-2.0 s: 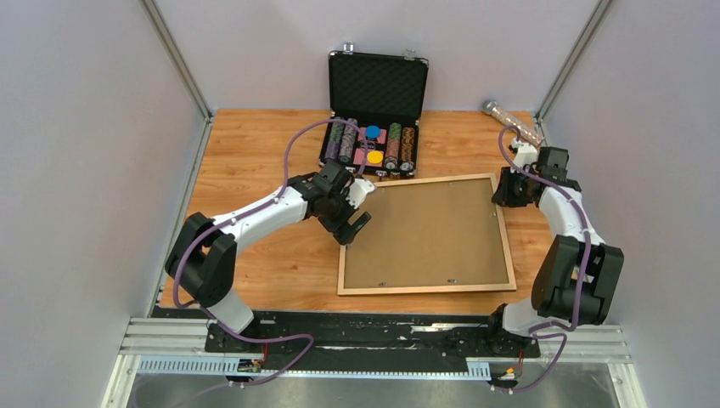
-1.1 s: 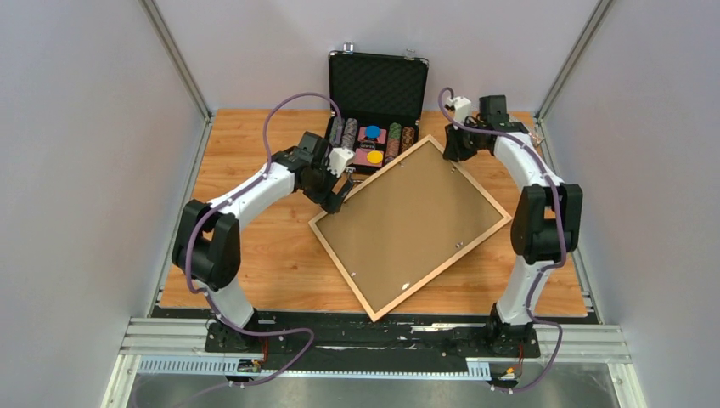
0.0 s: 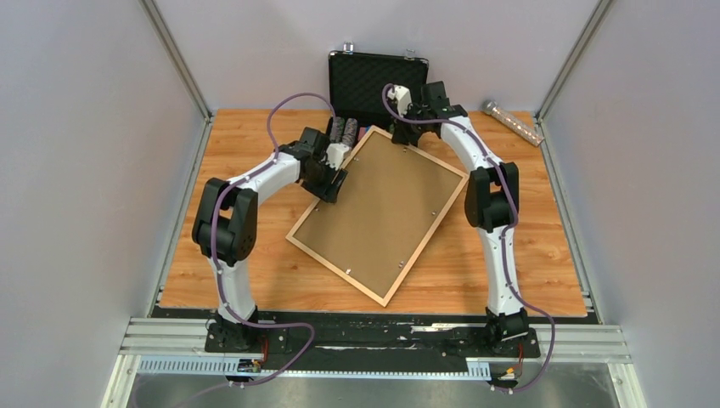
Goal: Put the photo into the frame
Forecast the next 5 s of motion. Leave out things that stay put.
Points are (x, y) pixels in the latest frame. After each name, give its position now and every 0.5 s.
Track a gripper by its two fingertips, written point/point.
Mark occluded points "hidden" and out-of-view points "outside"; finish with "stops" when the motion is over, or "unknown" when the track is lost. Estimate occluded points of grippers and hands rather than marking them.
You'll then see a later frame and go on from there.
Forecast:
robot's left gripper: (321, 194)/(336, 202) (319, 198)/(331, 203) (319, 197)/(330, 203) (319, 197)/(330, 203) (319, 198)/(330, 203) (319, 198)/(330, 203) (320, 199)/(329, 203) (319, 202)/(329, 206) (311, 190)/(335, 202) (309, 186)/(334, 199) (303, 190)/(328, 202)
robot's right gripper: (394, 141)/(396, 139) (389, 141)/(394, 136) (396, 143)/(410, 134) (437, 168)/(458, 167) (455, 191)/(475, 196) (447, 196)/(464, 202) (448, 194)/(454, 197) (449, 188)/(453, 191) (446, 177)/(451, 178) (432, 159)/(436, 160) (417, 158)/(421, 159)

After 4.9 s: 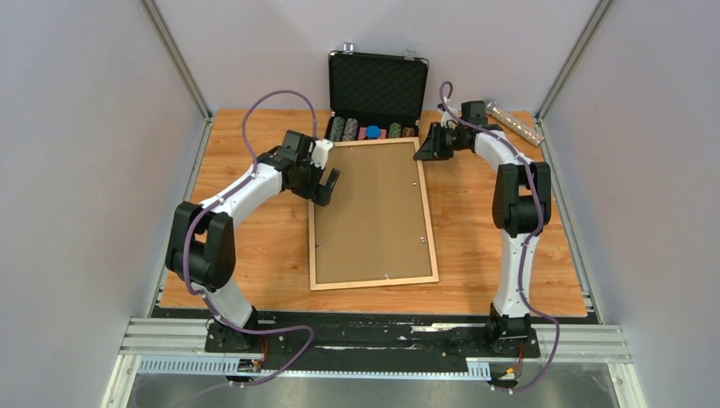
robot's right gripper: (417, 158)/(421, 158) (415, 158)/(428, 159) (418, 175)/(434, 174) (413, 184)/(427, 181) (414, 185)/(428, 182) (416, 185)/(425, 183) (419, 183)/(425, 182) (417, 180)/(434, 175) (425, 229)/(442, 222) (420, 234)/(437, 226) (418, 242)/(432, 233)

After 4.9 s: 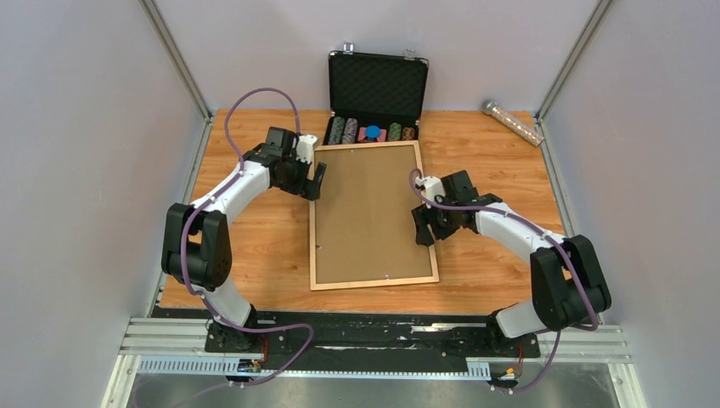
robot's right gripper: (418, 242)/(432, 233) (420, 245)/(432, 238) (423, 243)/(430, 239) (422, 243)/(431, 238) (420, 243)/(431, 236) (420, 241)/(429, 236) (422, 239)/(428, 236) (424, 237)/(431, 233) (422, 231)/(436, 224) (425, 202)/(439, 199) (418, 199)/(430, 202)

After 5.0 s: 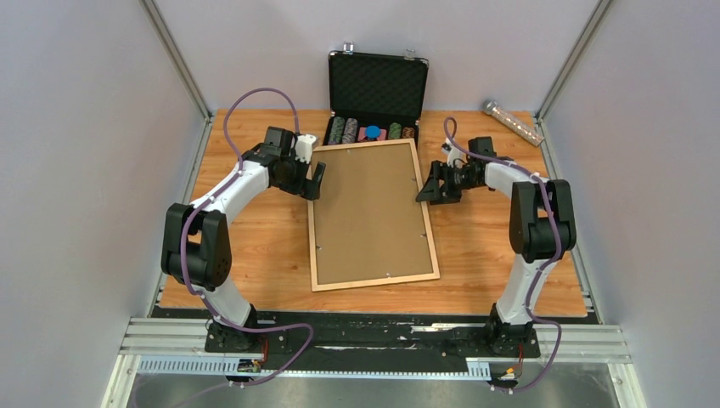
robot's right gripper: (417, 199)/(430, 202) (414, 203)/(423, 206) (412, 203)/(419, 207) (410, 203)/(415, 207) (410, 203)/(413, 207) (410, 201)/(414, 206) (411, 203)/(414, 208) (411, 204)/(413, 207) (412, 203)/(414, 206) (416, 194)/(417, 197) (417, 193)/(419, 195)

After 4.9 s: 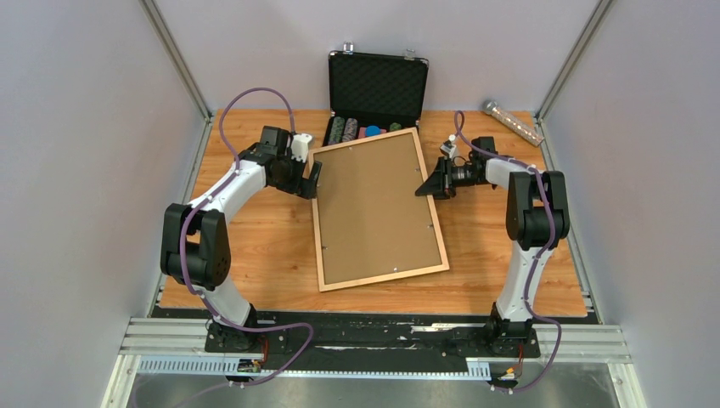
wooden picture frame with photo: (372, 204) (378, 200) (386, 195) (396, 188) (404, 195) (400, 200) (392, 198) (381, 202) (376, 216) (386, 225) (389, 232)
robot's left gripper: (289, 187)/(314, 195) (289, 187)/(314, 195) (289, 187)/(314, 195) (288, 186)/(313, 195) (286, 186)/(312, 195) (285, 187)/(311, 195) (279, 182)/(306, 190) (261, 158)/(290, 165) (245, 142)/(277, 149) (249, 147)/(280, 153) (252, 150)/(282, 156)
robot's right gripper: (416, 193)/(418, 195) (419, 188)/(421, 190) (424, 172)/(427, 174) (423, 154)/(426, 155) (416, 160)/(420, 159) (403, 161)/(407, 158) (389, 169)/(393, 163) (364, 195)/(368, 188) (360, 230)/(363, 222) (375, 266)/(377, 257) (379, 278)/(380, 267)

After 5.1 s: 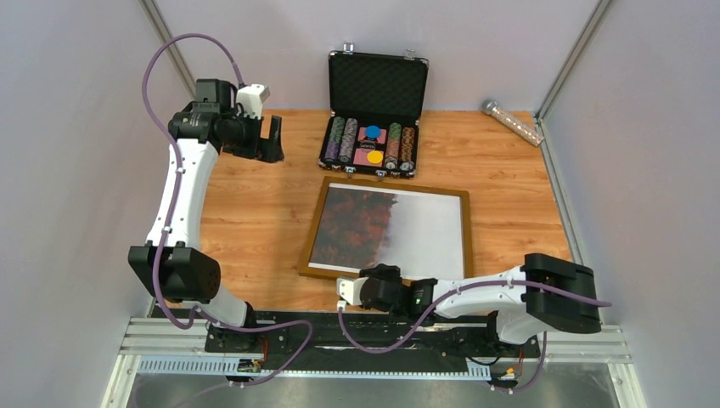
wooden picture frame with photo: (389, 233) (389, 237) (389, 238) (389, 238) (389, 238) (389, 238) (389, 238) (393, 237) (411, 233) (439, 227) (448, 223)
robot's left gripper: (252, 151)/(282, 157) (254, 158)/(283, 165) (257, 166)/(285, 173) (268, 181)/(293, 187) (289, 201)/(310, 205) (306, 217)/(326, 222) (310, 217)/(329, 223) (315, 222)/(333, 228) (327, 234)/(341, 243) (322, 228)/(337, 240) (327, 217)/(344, 229)
robot's right gripper: (381, 282)/(381, 269) (378, 294)/(379, 271) (378, 297)/(380, 266) (403, 229)/(425, 205) (449, 211)/(474, 205) (454, 229)/(474, 228) (460, 232)/(473, 232) (463, 228)/(469, 229) (475, 214)/(480, 213) (493, 190)/(497, 187) (493, 172)/(509, 167)

